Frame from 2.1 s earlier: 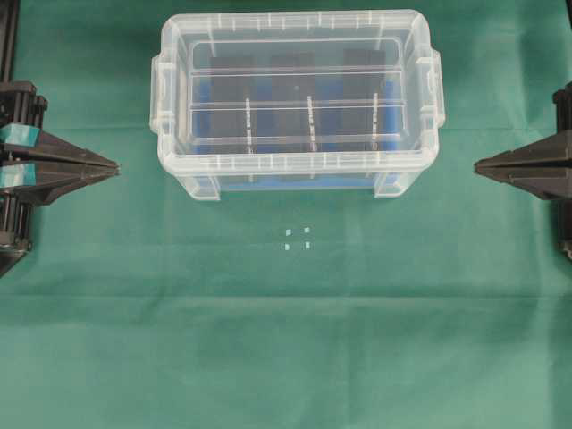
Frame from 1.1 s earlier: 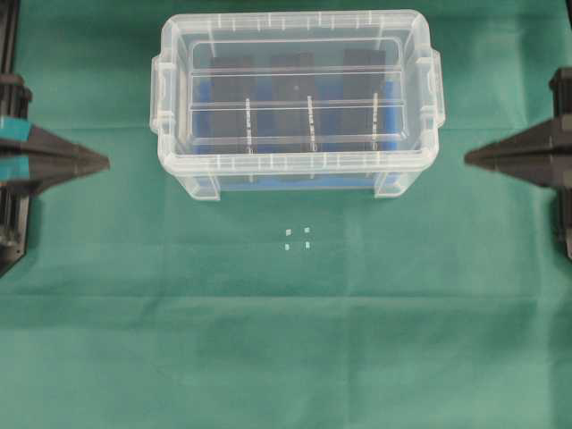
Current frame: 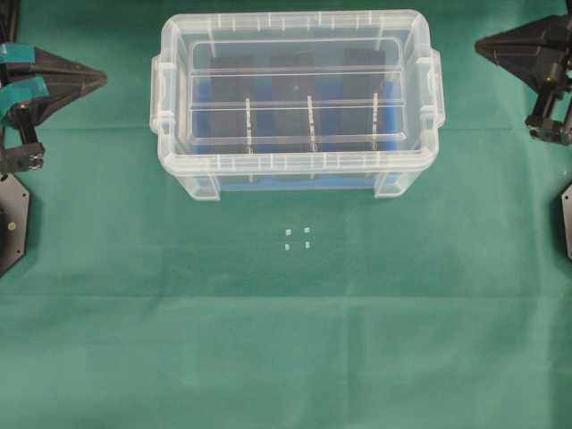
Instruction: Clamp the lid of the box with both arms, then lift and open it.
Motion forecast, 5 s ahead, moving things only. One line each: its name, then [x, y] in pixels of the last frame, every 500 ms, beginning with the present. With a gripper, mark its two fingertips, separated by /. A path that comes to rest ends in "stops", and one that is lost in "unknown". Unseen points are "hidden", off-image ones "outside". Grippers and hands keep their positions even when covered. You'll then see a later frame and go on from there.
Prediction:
robot's left gripper: [99, 81]/[99, 81] [67, 110]/[67, 110] [66, 114]/[66, 114] [94, 129]/[94, 129] [102, 132]/[102, 132] [102, 135]/[102, 135] [101, 135]/[101, 135] [128, 120]/[128, 120] [155, 111]/[155, 111] stops
robot's right gripper: [487, 47]/[488, 45] [518, 84]/[519, 82] [515, 87]/[516, 86] [496, 101]/[497, 99] [493, 107]/[494, 105] [493, 107]/[494, 105] [493, 107]/[494, 105] [484, 108]/[484, 106] [446, 104]/[447, 102] [434, 104]/[435, 103] [434, 105]/[434, 103]

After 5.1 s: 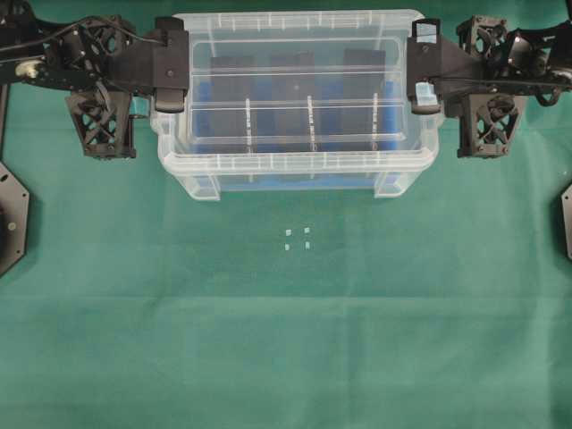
clear plastic lid: [297, 90] [297, 90] [297, 85] [298, 77] [299, 77] [297, 96] [296, 135] [296, 187] [290, 234] [284, 275] [283, 276]
robot's left gripper: [158, 111]/[158, 111] [160, 110]/[160, 110] [158, 107]/[158, 107] [154, 101]/[154, 101] [154, 101]/[154, 101] [150, 119]/[150, 119] [148, 153]/[148, 153] [145, 200]/[145, 200] [135, 258]/[135, 258] [130, 284]/[130, 284] [131, 284]/[131, 284]
robot's right gripper: [434, 105]/[434, 103] [433, 104]/[433, 102] [437, 98]/[437, 96] [444, 87]/[444, 85] [445, 89]/[446, 87] [446, 106]/[446, 104] [445, 145]/[445, 144] [447, 199]/[447, 197] [444, 260]/[444, 258] [439, 285]/[439, 283] [435, 283]/[436, 281]

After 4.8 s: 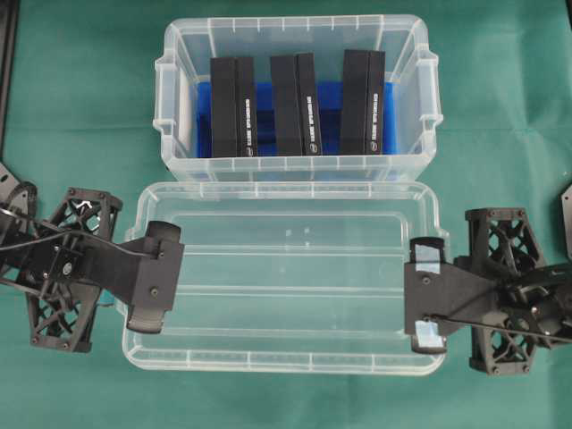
clear plastic lid: [283, 274] [283, 280] [287, 284] [293, 281] [292, 280] [290, 287] stops
robot's left gripper: [130, 284]/[130, 284] [134, 286]/[134, 286] [152, 293]/[152, 293] [164, 288]/[164, 288] [167, 287]/[167, 287] [120, 298]/[120, 298] [116, 303]/[116, 303] [90, 325]/[90, 325] [105, 315]/[105, 315] [154, 219]/[154, 219] [173, 111]/[173, 111]
robot's right gripper: [437, 282]/[437, 280] [429, 288]/[429, 286] [427, 292]/[427, 290] [426, 286]/[426, 284] [419, 284]/[420, 283] [452, 295]/[452, 293] [446, 300]/[446, 298] [438, 321]/[438, 319] [412, 314]/[412, 312] [400, 182]/[400, 179] [410, 70]/[411, 68]

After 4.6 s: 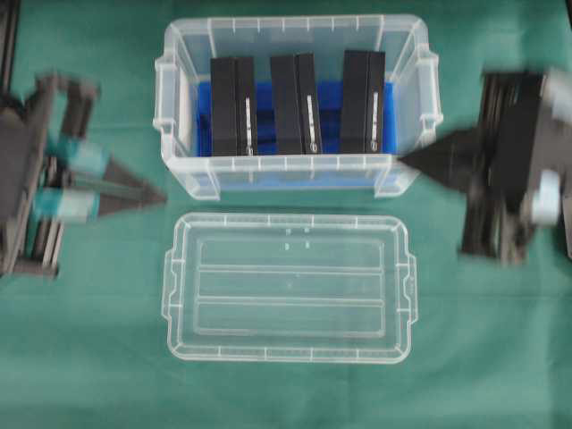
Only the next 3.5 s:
robot's left gripper: [157, 201]/[157, 201] [175, 104]/[175, 104] [173, 108]/[173, 108] [172, 112]/[172, 112] [158, 152]/[158, 152] [160, 162]/[160, 162] [161, 163]/[161, 163] [165, 165]/[165, 165]
robot's right gripper: [402, 152]/[403, 150] [411, 68]/[412, 66] [413, 66]/[414, 64] [411, 72]/[412, 70] [402, 137]/[403, 135] [405, 137]/[405, 135] stops

